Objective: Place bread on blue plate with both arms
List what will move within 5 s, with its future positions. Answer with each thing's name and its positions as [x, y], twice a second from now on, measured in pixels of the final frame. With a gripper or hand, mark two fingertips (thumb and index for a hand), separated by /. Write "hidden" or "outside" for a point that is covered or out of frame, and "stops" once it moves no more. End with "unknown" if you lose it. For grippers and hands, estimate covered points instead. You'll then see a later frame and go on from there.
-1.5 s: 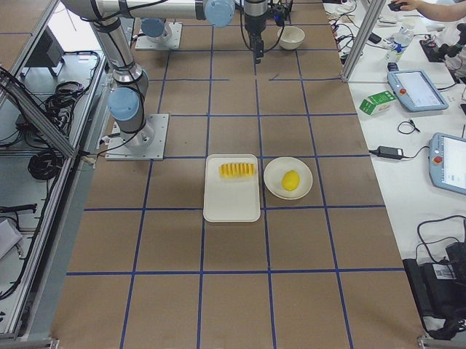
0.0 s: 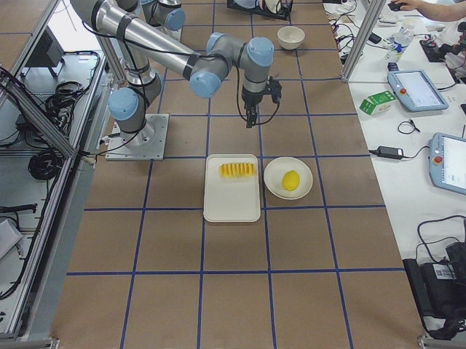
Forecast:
ridged yellow bread: [237, 170] [237, 170] [237, 170] [237, 170] [237, 170] [237, 171] [237, 171] [237, 172] [238, 171] [240, 169] [245, 162]
black robot gripper: [249, 128]/[250, 123] [248, 145]/[249, 139] [247, 162]/[248, 154] [245, 179]/[246, 170] [244, 180]/[245, 170] [243, 180]/[243, 170] [242, 178]/[243, 170] [241, 176]/[242, 170] [242, 174]/[243, 168] [244, 172]/[245, 167] [250, 165]/[251, 159]

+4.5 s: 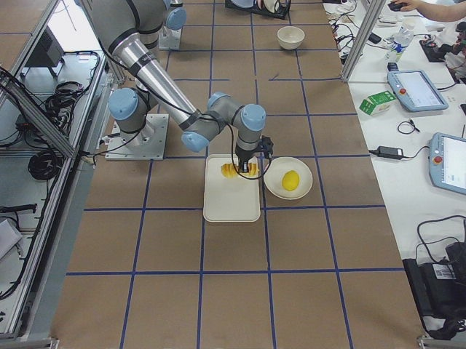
ridged yellow bread: [240, 169] [245, 161] [252, 148] [258, 129] [258, 105] [260, 89] [262, 79] [263, 71] [261, 66] [257, 67] [257, 70]
blue plate: [244, 1] hidden hidden hidden [255, 41] [255, 57] [254, 75] stops
black robot gripper: [244, 172]/[245, 167] [250, 164]/[251, 159] [257, 150]/[258, 145] [262, 131]/[264, 125] [262, 107]/[264, 102] [264, 91]/[265, 86] [266, 81]/[267, 76] [265, 73]/[267, 68] [263, 68]/[265, 63] [259, 69]/[261, 65] [260, 72]/[263, 67]
human hand: [400, 9]/[392, 3] [400, 9]/[392, 3] [400, 9]/[392, 3] [400, 9]/[392, 3] [400, 9]/[392, 3] [400, 9]/[392, 3] [400, 9]/[392, 3] [400, 9]/[392, 3] [401, 9]/[394, 2] [407, 11]/[401, 5] [423, 27]/[418, 24]

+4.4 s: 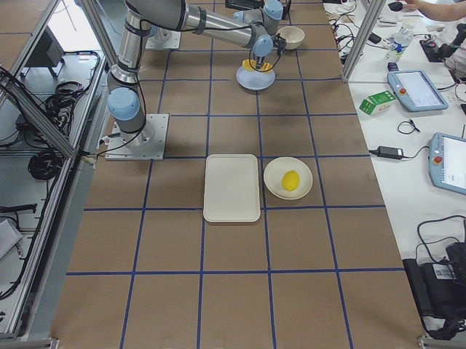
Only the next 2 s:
black robot gripper: [258, 68]/[261, 64] [260, 71]/[262, 67] [262, 73]/[264, 68] [263, 64]/[265, 59] [265, 55]/[266, 50]
human hand: [403, 7]/[397, 1] [419, 23]/[414, 20] [434, 37]/[429, 37] stops

